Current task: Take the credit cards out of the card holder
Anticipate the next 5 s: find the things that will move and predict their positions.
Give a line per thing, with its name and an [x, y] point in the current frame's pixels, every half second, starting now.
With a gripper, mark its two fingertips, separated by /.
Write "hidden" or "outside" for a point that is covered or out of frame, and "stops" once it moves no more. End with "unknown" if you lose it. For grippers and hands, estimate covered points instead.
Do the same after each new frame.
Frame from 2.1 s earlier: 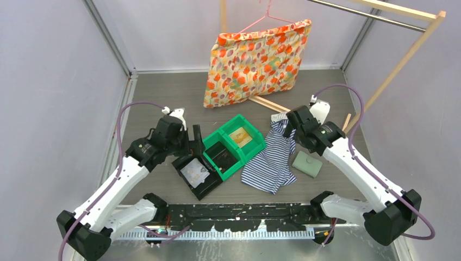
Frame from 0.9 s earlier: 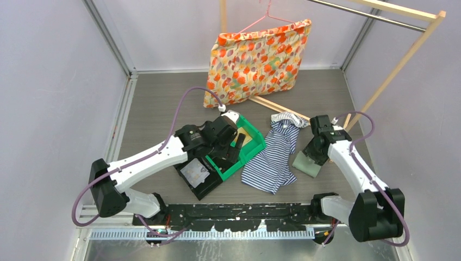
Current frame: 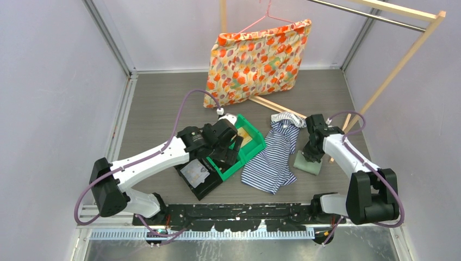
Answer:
pale green card holder: [308, 163] [306, 154] [268, 167] [258, 174] [258, 173] [259, 171] [261, 171] [265, 171] [265, 171] stops
blue and white striped shirt: [273, 156] [273, 156] [273, 156] [273, 156] [273, 156] [273, 156] [276, 156] [279, 156] stops
green plastic bin: [233, 146] [233, 146] [233, 146] [233, 146] [233, 146] [233, 146] [230, 145] [226, 142] [223, 141] [220, 141] [219, 141]
robot's left gripper: [212, 150]/[233, 158] [219, 155]/[240, 162] [230, 160]/[250, 166] [240, 171]/[258, 174] [237, 168]/[256, 172] [238, 170]/[258, 173] [254, 162]/[273, 165] [244, 153]/[262, 154] [236, 150]/[255, 151] [238, 154]/[257, 156] [232, 157]/[251, 159]
robot's right gripper: [309, 160]/[309, 160] [309, 151]/[309, 151] [267, 164]/[267, 164] [252, 164]/[252, 164] [265, 147]/[276, 154] [276, 155]/[283, 160] [280, 154]/[286, 159] [301, 158]/[308, 166] [275, 138]/[284, 146] [277, 136]/[286, 146] [279, 144]/[292, 154]

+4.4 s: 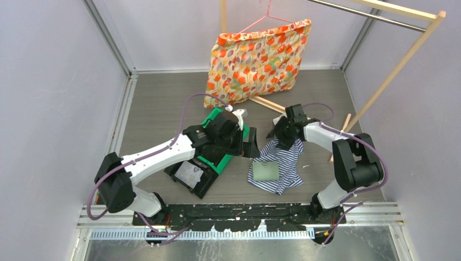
pale green card holder: [265, 171] [267, 170] [270, 169] [268, 168] [267, 168] [265, 166] [265, 157] [257, 167] [251, 175] stops
robot's left gripper: [241, 153]/[260, 155] [233, 157]/[252, 159] [228, 155]/[248, 158] [222, 153]/[243, 156] [220, 152]/[241, 155] [220, 152]/[241, 154] [216, 150]/[237, 152] [209, 147]/[231, 148] [211, 155]/[232, 155] [219, 164]/[238, 164] [242, 167]/[261, 170]
robot's right gripper: [268, 137]/[278, 145] [283, 140]/[295, 150] [272, 166]/[286, 176] [270, 169]/[271, 170] [272, 166]/[280, 171] [274, 170]/[275, 171] [273, 158]/[273, 158] [253, 172]/[254, 172] [234, 179]/[245, 177] [244, 168]/[256, 168] [280, 157]/[290, 162]

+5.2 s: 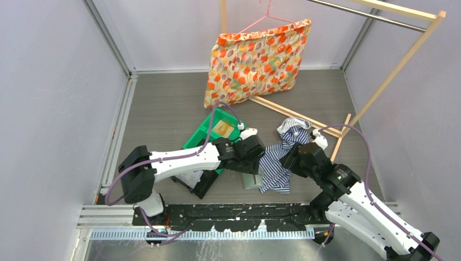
pale green card holder: [251, 175] [253, 176] [254, 176] [254, 177] [250, 177] [252, 178] [258, 181] stops
blue and white striped shirt: [283, 157] [286, 159] [288, 162] [291, 165] [296, 168] [298, 169] stops
robot's left gripper: [244, 168]/[256, 170] [238, 168]/[240, 168] [252, 166]/[264, 168] [259, 172]/[271, 174] [244, 169]/[256, 170] [241, 176]/[253, 177] [256, 186]/[266, 185] [258, 183]/[268, 182] [252, 183]/[259, 183] [252, 183]/[257, 182] [250, 180]/[256, 179]
robot's right gripper: [281, 160]/[291, 165] [266, 151]/[273, 156] [264, 150]/[270, 156] [281, 159]/[289, 166] [282, 155]/[290, 162] [267, 172]/[276, 178] [268, 170]/[273, 173] [265, 167]/[270, 170] [268, 173]/[271, 176] stops

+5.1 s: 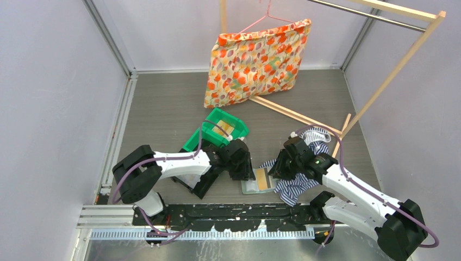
robot's left gripper: [249, 179]/[254, 178] [245, 181]/[251, 180] [246, 181]/[252, 180] [246, 181]/[252, 181] [241, 181]/[247, 180] [226, 164]/[235, 163] [225, 160]/[233, 158] [243, 171]/[252, 170] [238, 181]/[246, 179] [237, 180]/[245, 179] [242, 173]/[251, 172]
robot's right gripper: [269, 174]/[273, 176] [268, 179]/[278, 183] [265, 177]/[275, 181] [263, 178]/[273, 182] [254, 176]/[263, 179] [238, 175]/[246, 178] [242, 169]/[252, 171] [264, 178]/[270, 180] [257, 176]/[265, 179] [267, 170]/[277, 173] [271, 167]/[279, 169]

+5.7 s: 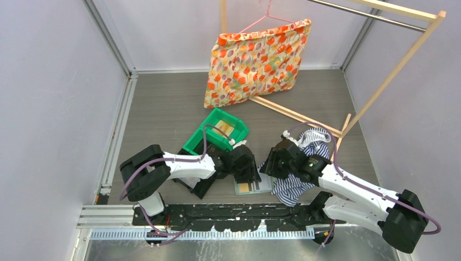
pale green card holder: [254, 182] [250, 181] [245, 180] [245, 180] [245, 180] [245, 180] [245, 180] [245, 180] [244, 180] [241, 179] [240, 178]
robot's left gripper: [253, 181]/[260, 179] [253, 182]/[260, 180] [246, 179]/[255, 178] [239, 178]/[249, 179] [238, 174]/[248, 174] [243, 178]/[251, 176] [243, 179]/[251, 177] [243, 174]/[251, 173] [242, 178]/[250, 177] [241, 177]/[249, 176] [239, 178]/[245, 176]
robot's right gripper: [261, 171]/[268, 173] [266, 176]/[270, 177] [267, 180]/[270, 180] [260, 177]/[263, 178] [254, 175]/[256, 176] [254, 176]/[257, 177] [257, 175]/[259, 176] [257, 176]/[260, 177] [255, 177]/[257, 177] [254, 176]/[254, 176] [252, 176]/[252, 176]

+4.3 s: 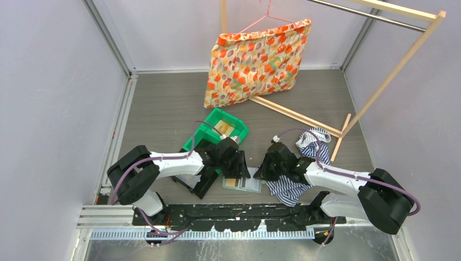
pale green card holder: [242, 180] [241, 179] [239, 178] [239, 178] [244, 179] [250, 181] stops
robot's left gripper: [242, 178]/[250, 177] [240, 177]/[247, 176] [237, 178]/[241, 177] [237, 177]/[237, 177] [245, 178]/[245, 178] [248, 178]/[248, 178] [255, 179]/[256, 179] [253, 181]/[254, 181] stops
robot's right gripper: [255, 177]/[255, 177] [253, 176]/[253, 176] [249, 174]/[249, 174] [248, 172]/[248, 172] [258, 174]/[258, 174] [267, 180]/[269, 181] [268, 178]/[270, 179] [263, 176]/[265, 177] stops

